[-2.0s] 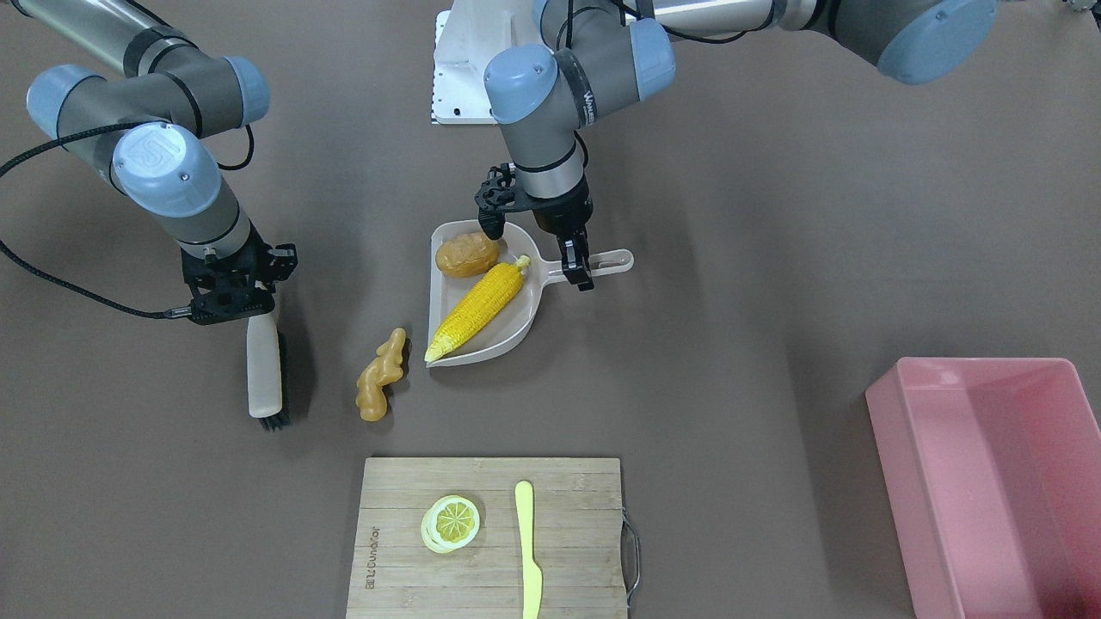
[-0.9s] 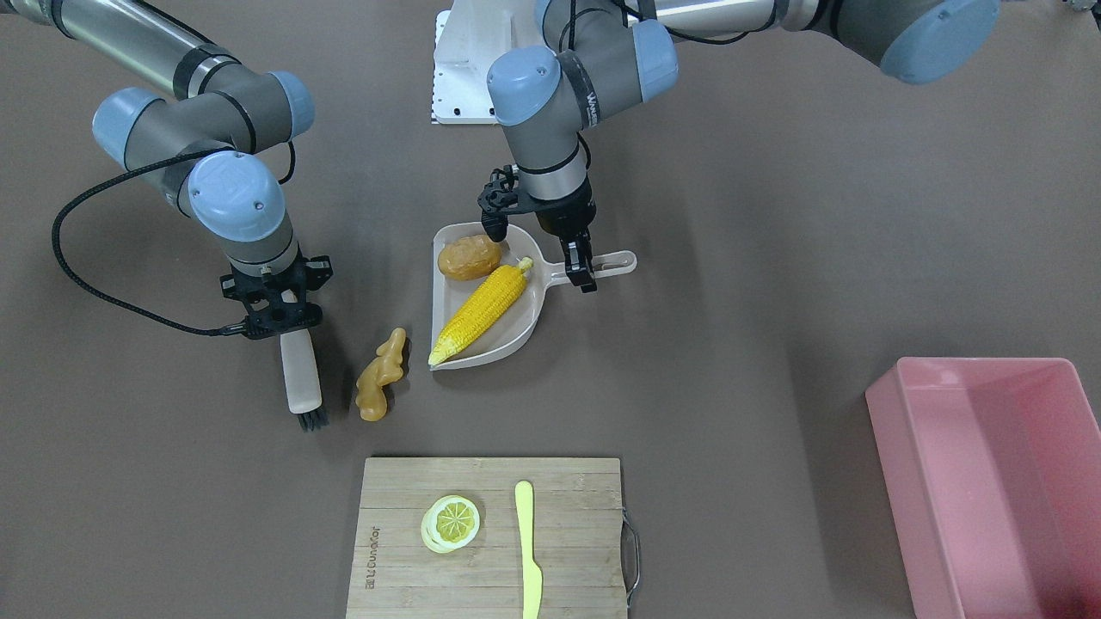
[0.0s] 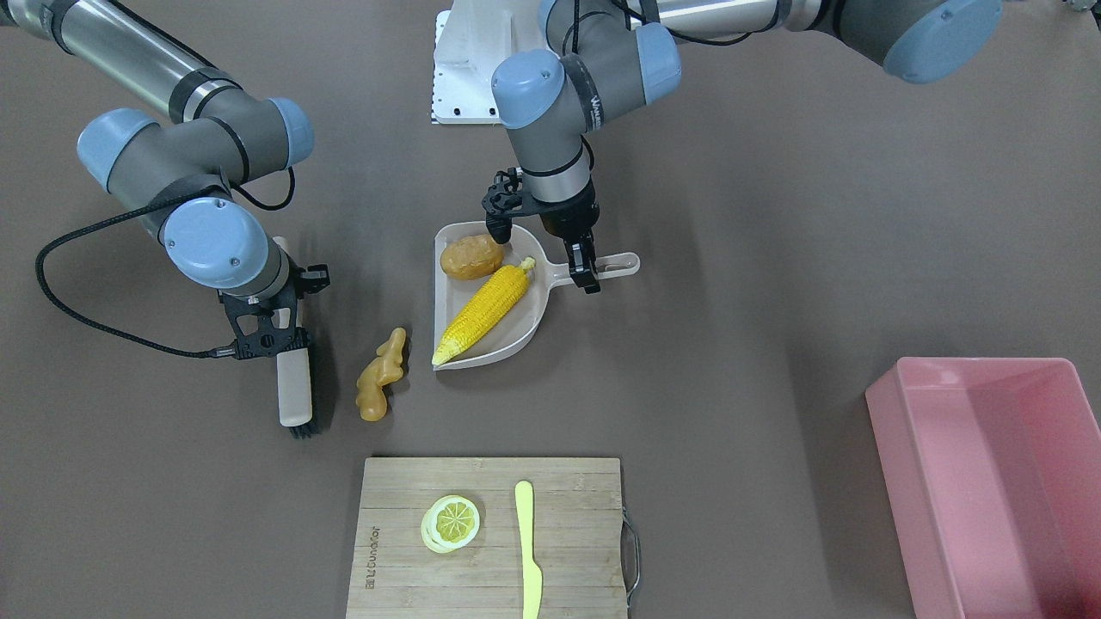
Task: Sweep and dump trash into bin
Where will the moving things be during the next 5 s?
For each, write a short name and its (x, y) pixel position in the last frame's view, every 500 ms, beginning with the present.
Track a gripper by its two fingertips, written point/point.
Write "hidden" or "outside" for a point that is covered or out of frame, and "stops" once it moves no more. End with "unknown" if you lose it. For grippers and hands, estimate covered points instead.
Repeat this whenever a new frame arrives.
white hand brush: (292, 365) (323, 358) (347, 349) (352, 338) (356, 327) (354, 336) (352, 345) (354, 352) (378, 344) (389, 338) (400, 331)
beige dustpan: (502, 292) (506, 291) (508, 292) (505, 295) (502, 299) (502, 303) (501, 306) (501, 309) (501, 309) (504, 315) (508, 320)
yellow corn cob: (483, 311) (487, 310) (489, 311) (486, 314) (483, 318) (483, 322) (483, 325) (484, 328) (485, 328) (487, 334) (490, 340)
brown potato: (471, 258) (475, 257) (477, 257) (473, 261) (468, 265) (467, 268) (467, 272) (466, 275) (468, 275) (471, 281) (474, 287)
ginger root: (380, 375) (386, 372) (391, 369) (391, 369) (391, 368) (392, 368) (393, 368) (396, 367) (417, 363) (420, 368) (422, 373)
robot's right gripper: (301, 292)/(284, 296) (323, 278)/(305, 281) (345, 266)/(328, 270) (347, 249)/(330, 253) (346, 240)/(329, 244) (303, 259)/(285, 263) (315, 279)/(297, 283) (344, 264)/(327, 269) (364, 256)/(347, 261) (373, 251)/(356, 256) (389, 243)/(373, 248)

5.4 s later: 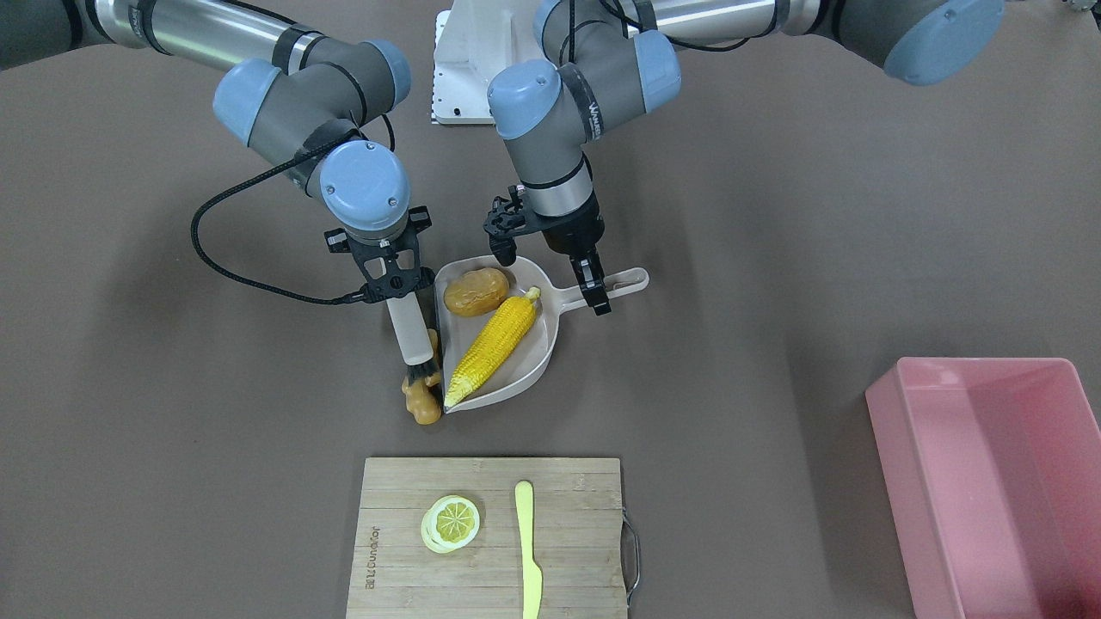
white hand brush: (409, 325) (382, 333) (355, 341) (335, 348) (355, 353) (367, 356) (367, 355) (368, 354) (371, 353) (377, 350) (388, 343)
beige dustpan: (511, 325) (511, 334) (511, 343) (511, 351) (512, 350) (512, 349) (512, 348) (511, 348) stops
yellow corn cob: (492, 346) (493, 354) (494, 362) (496, 370) (497, 369) (497, 368) (498, 368) (499, 368) (498, 366) stops
brown potato: (477, 292) (476, 300) (475, 308) (475, 315) (477, 314) (478, 313) (476, 313) (474, 313) (472, 311) stops
robot's left gripper: (604, 314)/(600, 298) (613, 325)/(608, 309) (613, 337)/(607, 321) (607, 336)/(602, 321) (609, 338)/(604, 322) (609, 337)/(604, 321) (593, 326)/(587, 310) stops
robot's right gripper: (393, 238)/(376, 242) (378, 227)/(361, 232) (343, 239)/(325, 243) (328, 263)/(311, 267) (345, 275)/(327, 280) (359, 270)/(342, 275) (360, 269)/(343, 274) (360, 268)/(343, 273) (354, 270)/(337, 275) (354, 269)/(337, 274) (379, 258)/(363, 263)

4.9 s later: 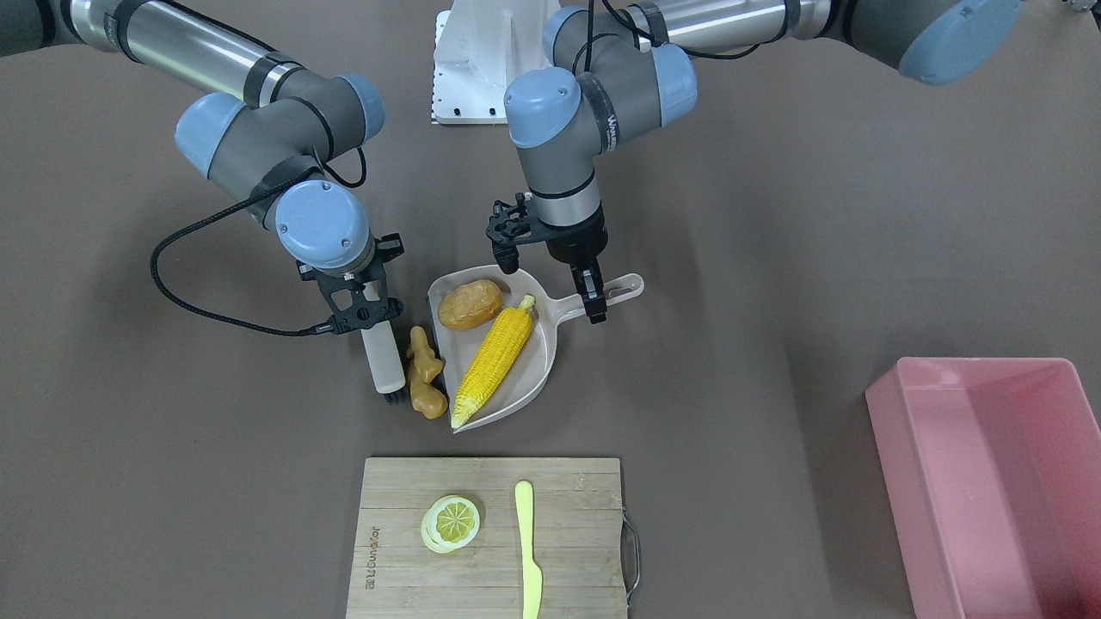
white hand brush: (382, 347) (407, 332) (433, 316) (439, 299) (437, 282) (411, 271) (390, 287) (372, 323) (355, 360) (376, 362) (415, 348)
beige dustpan: (507, 340) (507, 340) (506, 340) (501, 337) (494, 332) (490, 326) (490, 325) (493, 327) (496, 329) (501, 333) (506, 337)
robot's right gripper: (370, 262)/(353, 266) (407, 245)/(391, 250) (423, 237)/(407, 242) (431, 225)/(415, 230) (425, 202)/(408, 207) (402, 189)/(384, 194) (369, 202)/(350, 207) (326, 262)/(307, 266) (341, 291)/(323, 294) (362, 277)/(345, 281) (399, 262)/(382, 267)

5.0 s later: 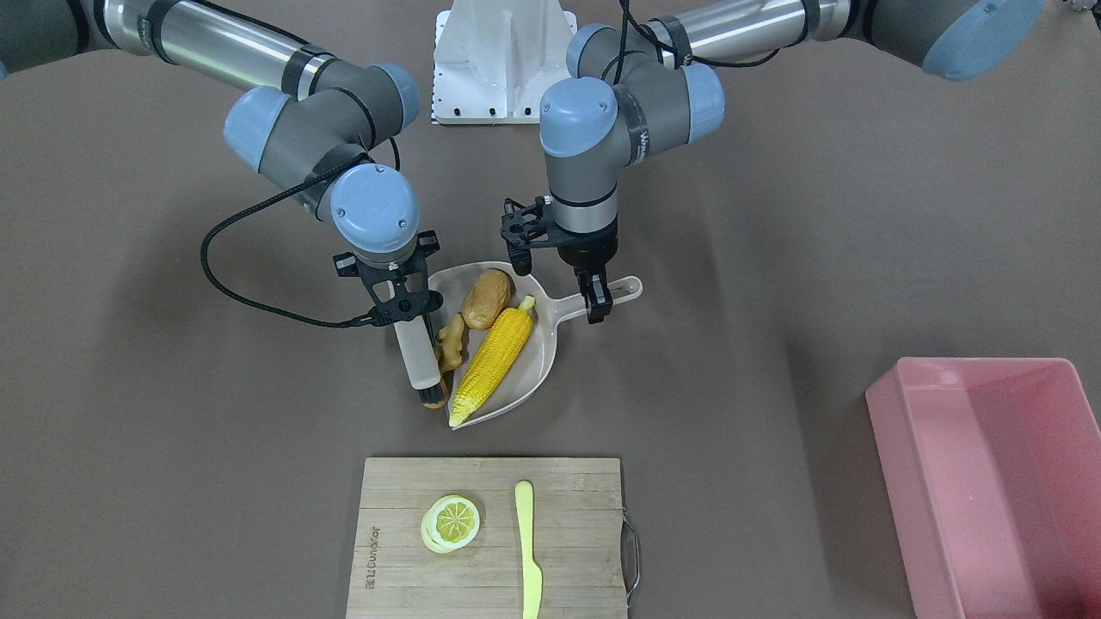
white hand brush: (416, 347) (430, 338) (444, 328) (451, 320) (413, 322) (376, 325) (365, 339) (359, 356) (353, 373) (374, 364) (395, 355)
beige dustpan: (506, 337) (503, 337) (500, 337) (497, 336) (493, 329) (489, 321) (494, 321) (500, 323) (506, 325) (498, 322) (489, 319)
brown potato: (487, 299) (484, 300) (482, 300) (479, 300) (476, 292) (472, 283) (476, 284) (481, 285) (487, 287) (479, 285) (470, 284)
ginger root: (444, 361) (438, 362) (433, 362) (427, 363) (419, 361) (411, 360) (411, 360) (413, 360) (415, 361) (423, 355) (431, 349)
robot's left gripper: (595, 322)/(590, 305) (604, 321)/(599, 304) (593, 320)/(588, 303) (582, 320)/(577, 303) (573, 313)/(568, 296) (576, 307)/(571, 290) (578, 308)/(573, 291) (588, 311)/(582, 293) (593, 299)/(587, 282) (578, 297)/(573, 281) (566, 295)/(562, 279)
robot's right gripper: (400, 262)/(384, 267) (422, 251)/(406, 256) (430, 243)/(414, 248) (440, 238)/(423, 243) (432, 219)/(414, 225) (385, 233)/(367, 237) (326, 289)/(307, 292) (338, 292)/(320, 296) (347, 287)/(330, 291) (348, 286)/(331, 290) (363, 280)/(345, 285)

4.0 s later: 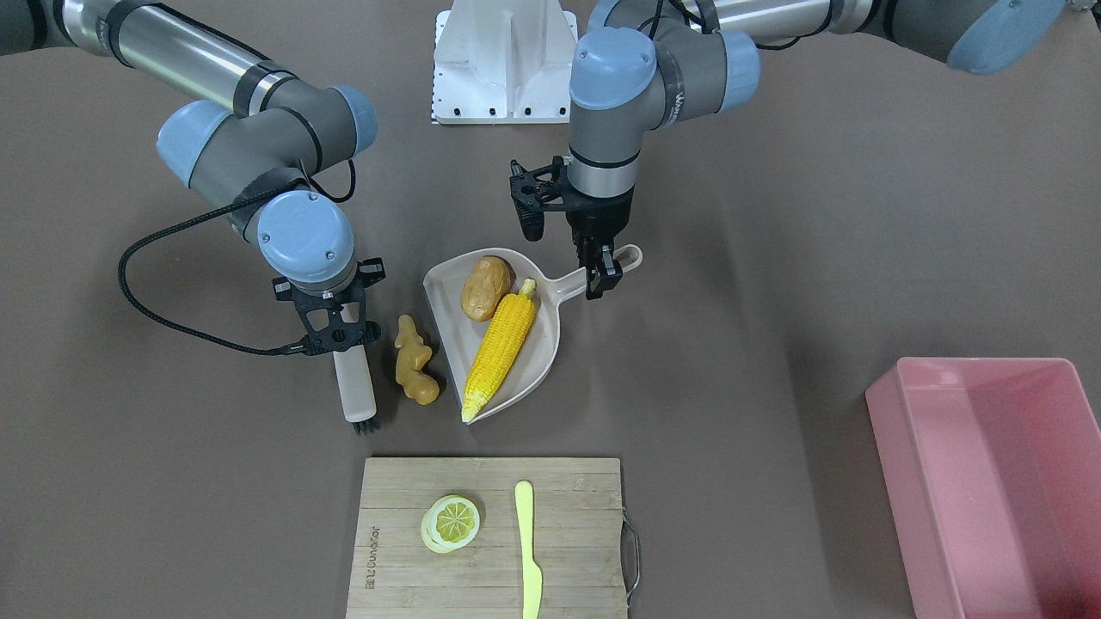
white hand brush: (353, 373) (374, 364) (396, 355) (416, 346) (423, 333) (431, 320) (414, 307) (344, 300) (252, 295) (161, 294) (73, 298)
beige dustpan: (506, 325) (497, 322) (489, 319) (481, 316) (478, 316) (475, 315) (465, 306) (450, 298) (434, 291) (469, 306) (580, 353)
yellow corn cob: (499, 349) (491, 346) (483, 343) (477, 340) (480, 337) (483, 334) (472, 325) (459, 317) (446, 311) (486, 328) (606, 380)
brown potato: (487, 287) (478, 285) (470, 284) (462, 282) (459, 280) (455, 279) (443, 270) (427, 260) (411, 250) (442, 260) (546, 301)
ginger root: (415, 361) (423, 355) (431, 349) (440, 343) (447, 336) (455, 330) (445, 325) (428, 323) (410, 322) (443, 344) (555, 400)
robot's left gripper: (593, 299)/(587, 282) (577, 297)/(572, 281) (566, 295)/(562, 279) (567, 295)/(562, 278) (565, 296)/(561, 279) (557, 292)/(552, 275) (548, 282)/(544, 265) (535, 274)/(531, 257) (516, 266)/(510, 249) (543, 264)/(535, 245) (667, 301)/(653, 278)
robot's right gripper: (347, 287)/(330, 291) (348, 285)/(331, 290) (364, 280)/(346, 284) (402, 270)/(386, 275) (418, 263)/(402, 268) (421, 244)/(404, 249) (408, 224)/(390, 230) (377, 221)/(358, 226) (297, 216)/(276, 220) (233, 215)/(210, 218) (160, 223)/(135, 225)

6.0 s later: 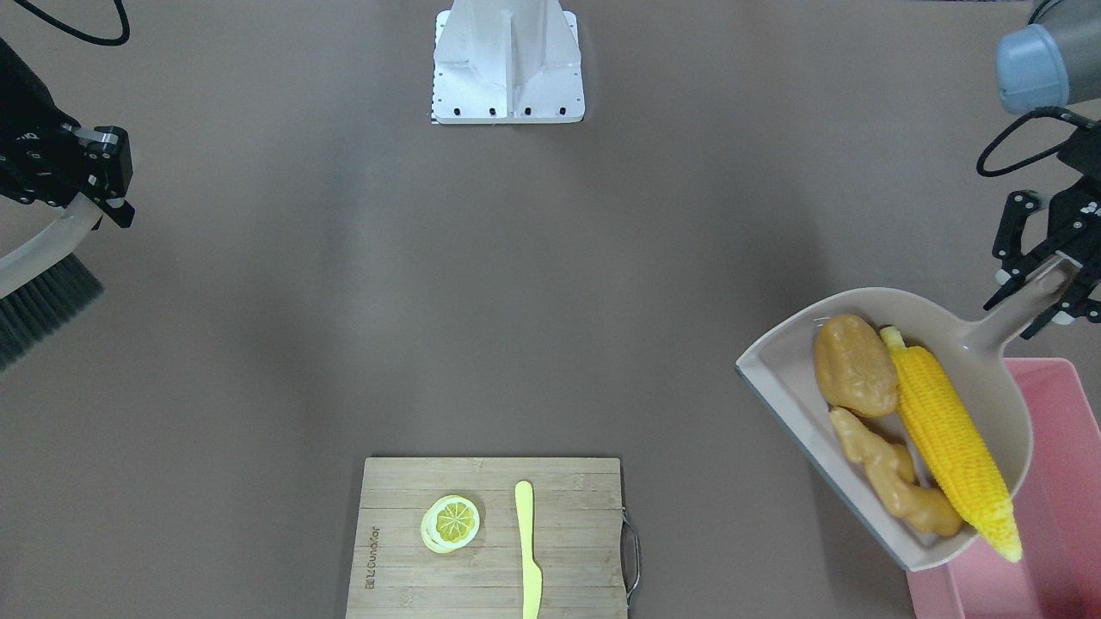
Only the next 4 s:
white hand brush: (31, 289) (35, 282) (39, 274) (43, 268) (40, 268) (40, 267) (40, 260) (39, 252) (37, 247)
beige dustpan: (907, 414) hidden hidden hidden hidden (1083, 414) (1079, 401) (1075, 389) (1071, 389)
yellow corn cob: (951, 440) hidden hidden hidden hidden hidden hidden (1058, 468) (980, 472)
brown potato: (855, 365) hidden hidden hidden hidden (1089, 400) (1021, 439) (958, 475) (941, 492)
ginger root: (893, 475) hidden hidden hidden hidden hidden hidden (1073, 565) (1020, 585)
robot's left gripper: (1024, 336)/(992, 313) outside outside outside outside outside outside outside outside
robot's right gripper: (130, 222)/(104, 224) (133, 216)/(106, 218) (134, 208)/(107, 211) (136, 203)/(109, 208) (131, 203)/(103, 208) (132, 201)/(105, 205) (133, 195)/(106, 200) (132, 189)/(105, 193) (129, 186)/(102, 190)

